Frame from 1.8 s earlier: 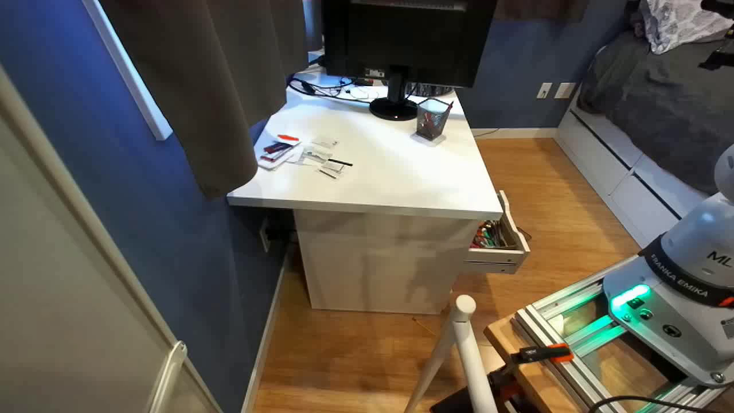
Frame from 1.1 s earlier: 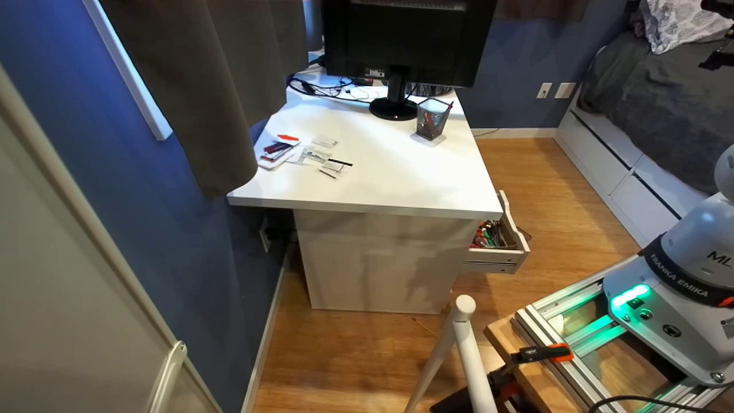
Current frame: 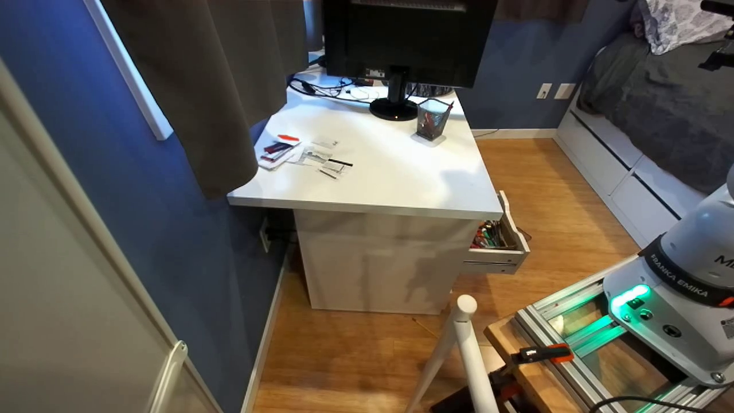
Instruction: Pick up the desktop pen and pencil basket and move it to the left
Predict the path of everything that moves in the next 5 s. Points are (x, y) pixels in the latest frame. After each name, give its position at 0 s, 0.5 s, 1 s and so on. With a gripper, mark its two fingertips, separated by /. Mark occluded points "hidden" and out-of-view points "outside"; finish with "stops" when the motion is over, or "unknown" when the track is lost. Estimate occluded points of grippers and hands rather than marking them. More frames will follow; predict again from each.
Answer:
gripper: outside outside (486, 11)/(481, 29) (449, 43)/(442, 58) (442, 53)/(434, 68) (439, 73)/(430, 85) (432, 95)/(419, 104) (436, 103)/(422, 111) (434, 106)/(423, 114) (427, 113)/(422, 117) (426, 113)/(425, 113)

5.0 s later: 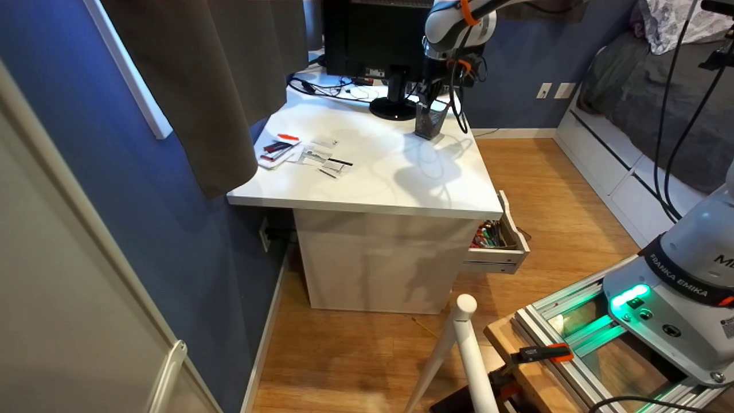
black mesh pen basket: (430, 119) (421, 104) (405, 71) (397, 72) (390, 73) (368, 77) (342, 83) (323, 92) (324, 105) (327, 114) (327, 116)
gripper: (426, 113)/(425, 113) (419, 96)/(418, 97) (404, 62)/(404, 63) (392, 60)/(392, 62) (390, 64)/(390, 66) (370, 70)/(370, 72) (348, 73)/(349, 75) (330, 87)/(331, 88) (333, 99)/(335, 101) (336, 105)/(338, 107) (331, 98)/(340, 105)

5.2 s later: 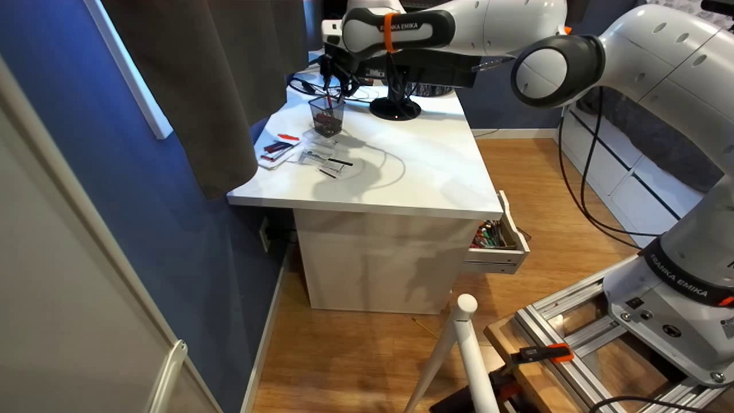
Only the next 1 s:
gripper: (326, 90)/(339, 101) (310, 73)/(328, 93) (316, 67)/(325, 87)

